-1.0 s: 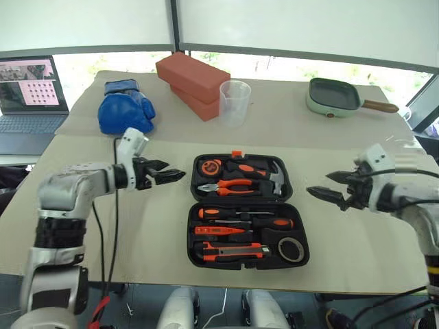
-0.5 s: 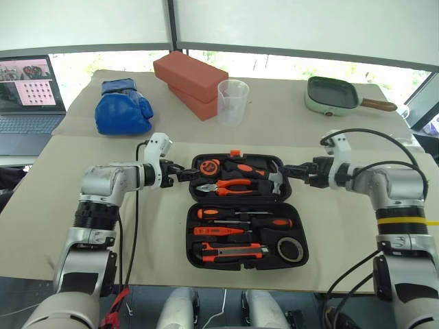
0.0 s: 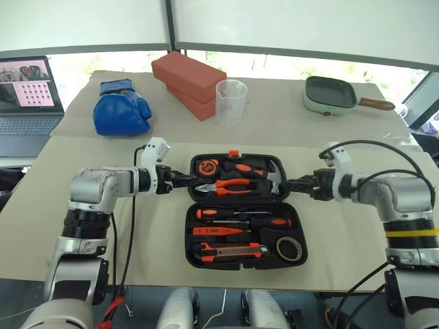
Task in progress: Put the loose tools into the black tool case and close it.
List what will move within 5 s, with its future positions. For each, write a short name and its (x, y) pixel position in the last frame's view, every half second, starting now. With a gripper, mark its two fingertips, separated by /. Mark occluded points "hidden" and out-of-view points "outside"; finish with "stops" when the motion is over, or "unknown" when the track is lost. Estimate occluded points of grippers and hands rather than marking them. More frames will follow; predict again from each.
black tool case with orange latch: (244, 212) (243, 212) (243, 208) (246, 194) (241, 202) (232, 219) (231, 223) (241, 204) stops
left gripper: (204, 180)/(192, 180) (199, 185)/(192, 187) (196, 181)/(193, 183) (199, 171)/(195, 173) (181, 183)/(172, 179) (151, 206)/(133, 193) (170, 189)/(164, 184) (187, 202)/(186, 199) (191, 162)/(189, 159) (234, 197)/(232, 195) (234, 198)/(232, 195)
right gripper: (282, 183)/(288, 184) (278, 186)/(285, 187) (282, 181)/(286, 183) (288, 174)/(292, 175) (297, 202)/(303, 195) (306, 248)/(316, 228) (284, 265)/(287, 259) (283, 217)/(284, 215) (289, 225)/(291, 223) (269, 228)/(270, 225) (263, 231)/(265, 229)

